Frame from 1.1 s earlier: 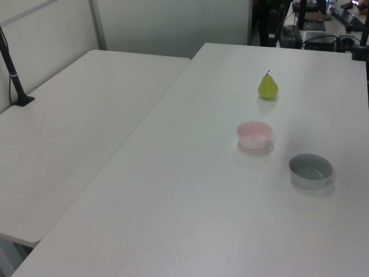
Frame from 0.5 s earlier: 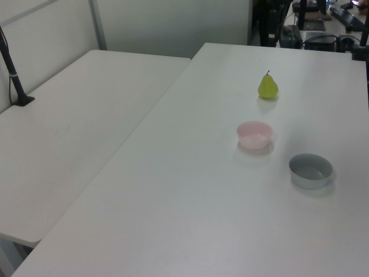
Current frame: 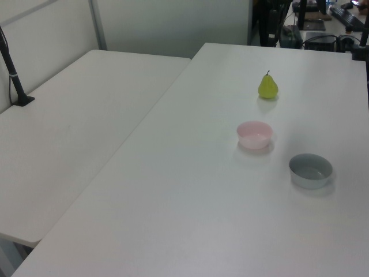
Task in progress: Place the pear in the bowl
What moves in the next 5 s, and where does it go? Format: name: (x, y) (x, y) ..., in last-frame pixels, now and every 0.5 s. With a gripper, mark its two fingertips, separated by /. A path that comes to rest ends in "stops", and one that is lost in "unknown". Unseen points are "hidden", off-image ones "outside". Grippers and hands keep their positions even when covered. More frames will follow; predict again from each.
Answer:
green pear: (268, 88) (268, 88) (268, 88) (268, 88) (268, 88) (268, 88) (268, 88) (269, 85) (271, 66) (270, 51) (266, 53)
gripper: (276, 36)/(271, 45) (276, 33)/(275, 43) (283, 34)/(285, 45) (281, 52)/(281, 64) (272, 71)/(271, 82) (271, 79)/(269, 90) (269, 85)/(268, 95) (270, 84)/(268, 93) (273, 63)/(273, 72) (270, 48)/(268, 57) (267, 50)/(265, 59)

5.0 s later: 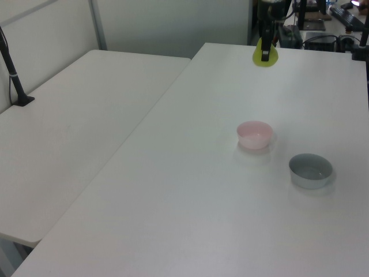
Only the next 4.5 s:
green pear: (265, 53) (259, 80) (255, 101) (254, 121) (254, 129) stops
gripper: (267, 52)/(265, 61) (261, 78)/(259, 88) (256, 100)/(255, 110) (256, 118)/(255, 129) (255, 124)/(255, 135) (255, 119)/(254, 133) (251, 94)/(248, 107) (259, 57)/(253, 68) (277, 31)/(268, 41) (279, 23)/(269, 33)

